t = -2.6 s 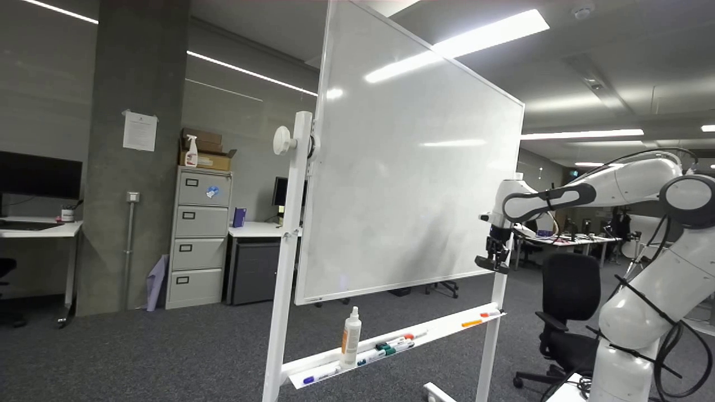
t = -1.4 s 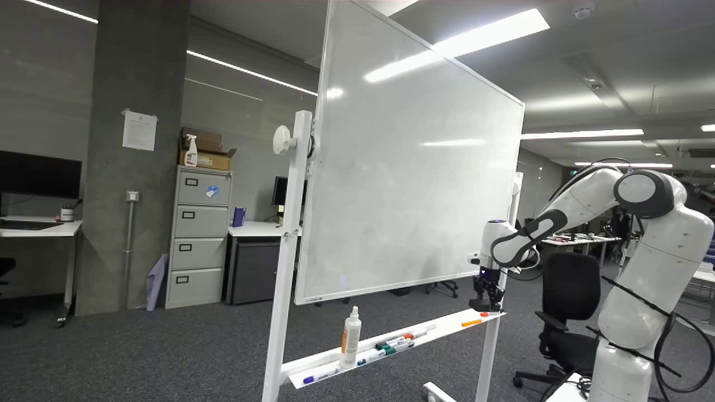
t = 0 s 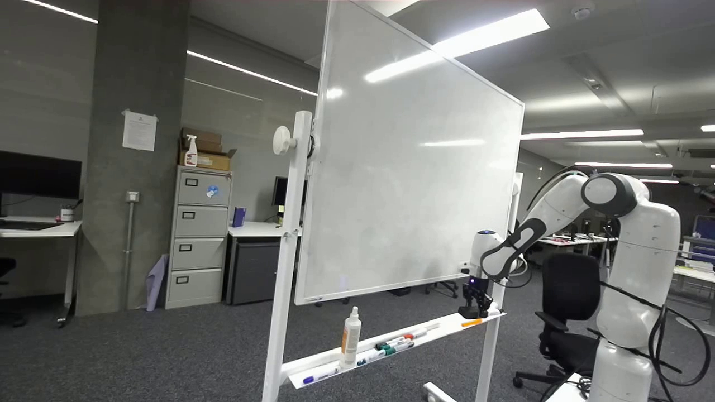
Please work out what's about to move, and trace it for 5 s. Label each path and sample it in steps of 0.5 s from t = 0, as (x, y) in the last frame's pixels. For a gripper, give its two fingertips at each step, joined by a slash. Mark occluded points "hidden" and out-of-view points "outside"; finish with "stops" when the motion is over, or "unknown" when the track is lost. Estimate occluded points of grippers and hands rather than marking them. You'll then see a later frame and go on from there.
black whiteboard eraser: (473, 312) (466, 315) (465, 316) (458, 312) (465, 312) (471, 311) (474, 313) (466, 317) (455, 316) stops
gripper: (469, 309)/(479, 316) (461, 313)/(471, 319) (461, 314)/(471, 320) (453, 307)/(462, 315) (456, 307)/(464, 316) (469, 307)/(476, 315) (475, 309)/(477, 317) (469, 316)/(466, 320) (457, 315)/(451, 317) stops

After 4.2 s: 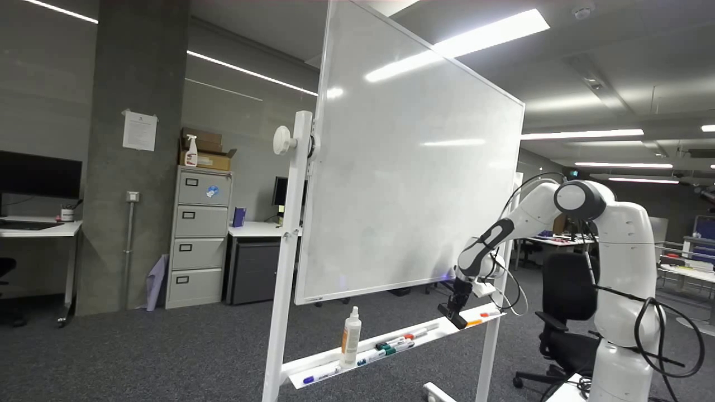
gripper: (456, 315)/(450, 318) (456, 318)/(450, 321) (456, 319)/(450, 322) (456, 319)/(449, 322) (455, 321)/(449, 324) (455, 322)/(449, 325) (456, 321)/(448, 325) (457, 318)/(447, 324) (456, 312)/(447, 318) (474, 310)/(468, 318) (490, 294)/(489, 302)

